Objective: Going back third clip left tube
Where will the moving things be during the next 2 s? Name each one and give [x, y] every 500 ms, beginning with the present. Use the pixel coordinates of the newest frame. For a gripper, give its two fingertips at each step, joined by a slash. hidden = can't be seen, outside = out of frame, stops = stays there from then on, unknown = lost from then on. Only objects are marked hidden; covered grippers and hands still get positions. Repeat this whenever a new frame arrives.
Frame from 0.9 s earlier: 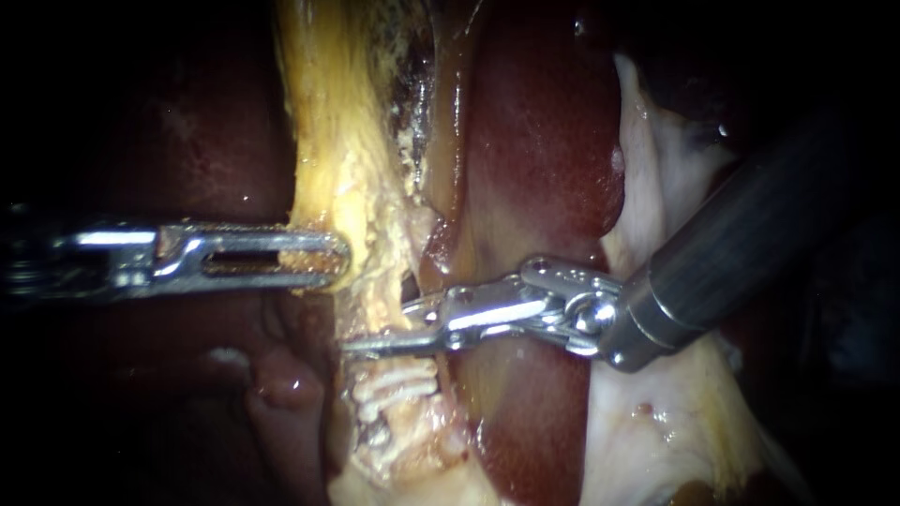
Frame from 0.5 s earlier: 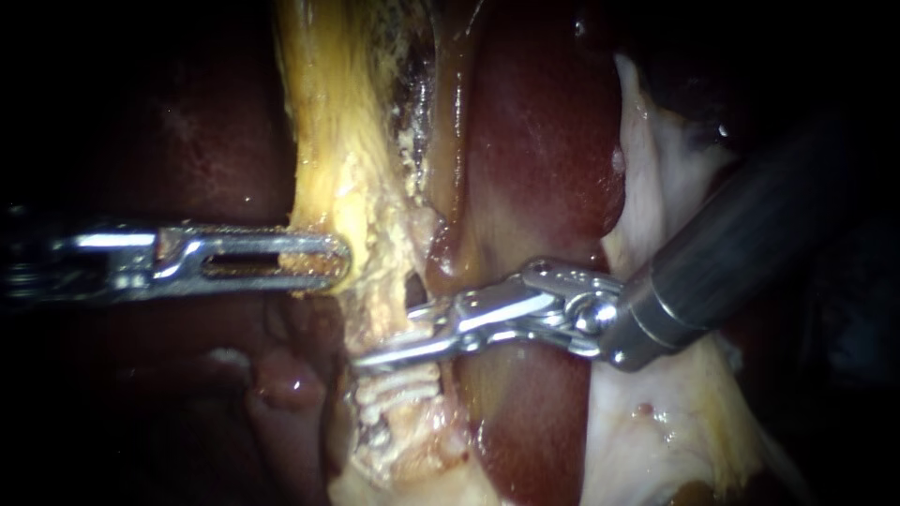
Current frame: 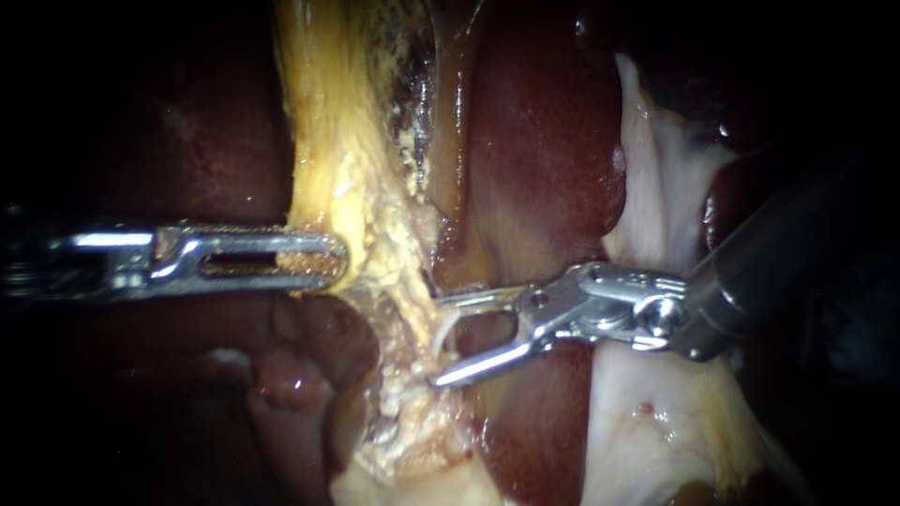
white surgical clip: [442, 332] [424, 329] [416, 330] [417, 331] [425, 332]
yellow gallbladder with duct: [347, 160] [347, 160] [347, 160] [366, 161] [394, 162]
left gripper: [346, 263]/[339, 250] [346, 263]/[339, 250] [346, 263]/[339, 250] [367, 261]/[360, 248] [399, 257]/[391, 245]
right gripper: [432, 381]/[420, 301] [492, 353]/[477, 274] [530, 340]/[511, 255] [544, 328]/[528, 236] [536, 319]/[526, 224]

